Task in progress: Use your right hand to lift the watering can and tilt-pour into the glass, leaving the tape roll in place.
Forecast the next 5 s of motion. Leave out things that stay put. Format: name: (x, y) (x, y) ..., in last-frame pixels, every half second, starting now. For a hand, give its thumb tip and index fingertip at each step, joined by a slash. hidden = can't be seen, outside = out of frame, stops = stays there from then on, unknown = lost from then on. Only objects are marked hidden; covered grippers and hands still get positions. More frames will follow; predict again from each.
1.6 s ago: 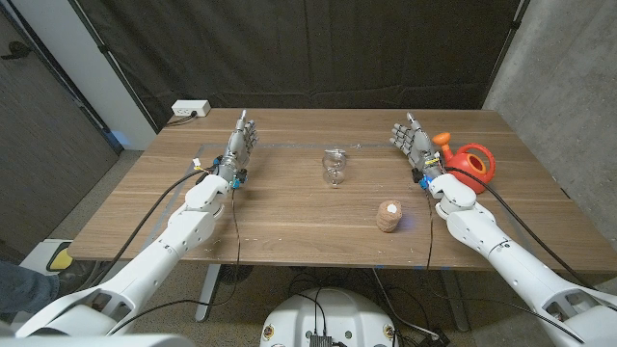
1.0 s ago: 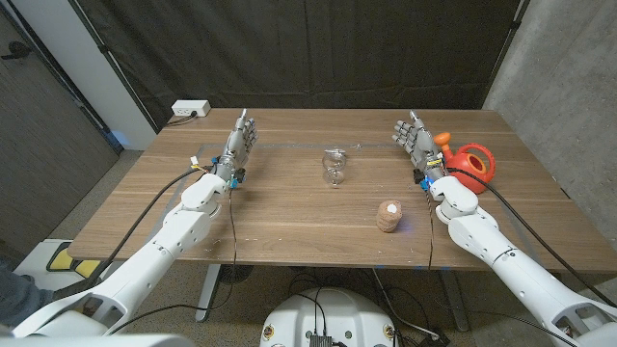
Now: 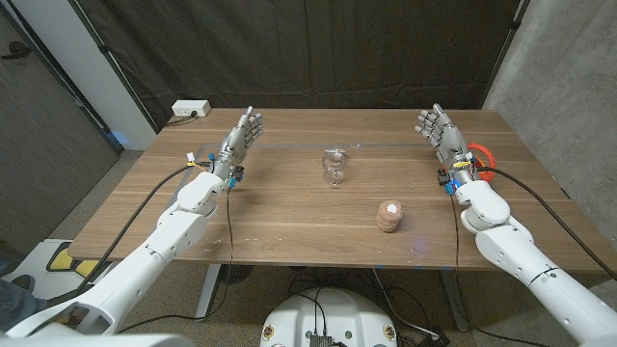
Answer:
right robot hand: (435, 105)/(422, 112) (452, 102)/(442, 109) (470, 99)/(463, 106) (482, 99)/(480, 105) (486, 107)/(491, 113) (486, 118)/(495, 122) (483, 130)/(497, 131) (476, 144)/(491, 138) (473, 150)/(485, 143) (475, 151)/(485, 144) (476, 153)/(485, 145)

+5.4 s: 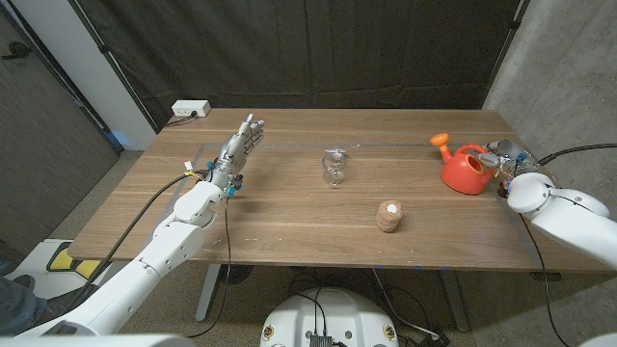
red watering can: (465, 169) (462, 171) (460, 169) (455, 158) (443, 148) (434, 143) (427, 141) (418, 138) (408, 136) (397, 132) (386, 127)
left robot hand: (251, 115)/(262, 121) (251, 115)/(263, 121) (251, 115)/(262, 121) (248, 114)/(260, 121) (243, 113)/(254, 120) (241, 113)/(250, 119) (241, 114)/(248, 119) (245, 117)/(249, 121) stops
right robot hand: (477, 156)/(485, 147) (477, 156)/(485, 146) (476, 153)/(483, 142) (470, 142)/(476, 130) (456, 131)/(460, 118) (445, 125)/(448, 112) (436, 122)/(437, 109) (425, 119)/(425, 105) (414, 116)/(412, 101) (401, 111)/(398, 96) (391, 105)/(386, 92)

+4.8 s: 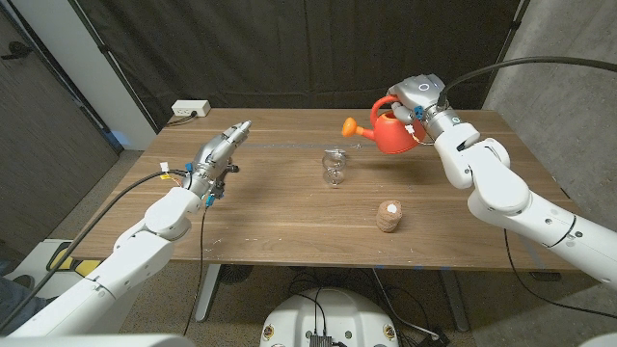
red watering can: (389, 128) (383, 125) (381, 123) (382, 122) (382, 123) (378, 125) (374, 126) (374, 125) (376, 123) (377, 122) (382, 118)
left robot hand: (250, 121)/(249, 126) (247, 120)/(247, 124) (242, 117)/(247, 119) (240, 114)/(246, 117) stops
right robot hand: (393, 107)/(389, 93) (388, 103)/(382, 91) (385, 102)/(378, 89) (383, 102)/(374, 90) (381, 104)/(371, 93) (376, 105)/(367, 94) (372, 107)/(362, 96) (372, 106)/(362, 96) (374, 105)/(363, 95) (376, 104)/(367, 92) (385, 98)/(377, 86)

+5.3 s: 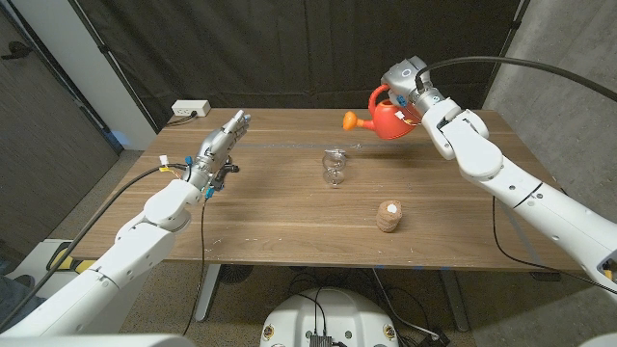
red watering can: (387, 116) (391, 112) (399, 112) (407, 112) (421, 115) (438, 123) (445, 131) (442, 135) (439, 140) (439, 145) (442, 149)
right robot hand: (390, 94)/(384, 82) (396, 91)/(392, 77) (408, 91)/(406, 78) (420, 92)/(420, 79) (437, 97)/(438, 84) (455, 106)/(457, 93) (462, 114)/(465, 101) (458, 119)/(461, 107) (454, 124)/(458, 112) (453, 129)/(457, 118) (455, 134)/(459, 122)

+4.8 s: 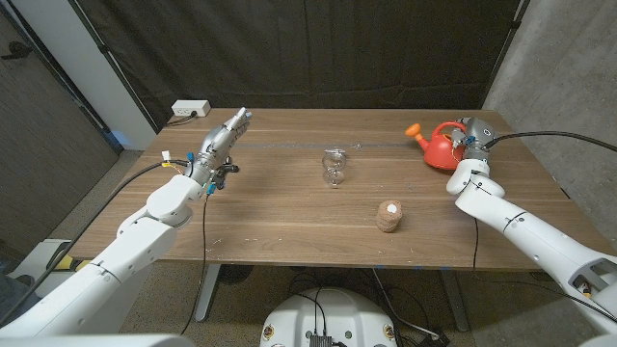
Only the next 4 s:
right robot hand: (454, 132)/(458, 120) (456, 136)/(460, 125) (457, 138)/(461, 129) (456, 141)/(464, 131) (458, 143)/(468, 133) (461, 143)/(472, 133) (461, 138)/(470, 128) (449, 122)/(457, 114) (433, 107)/(440, 100)

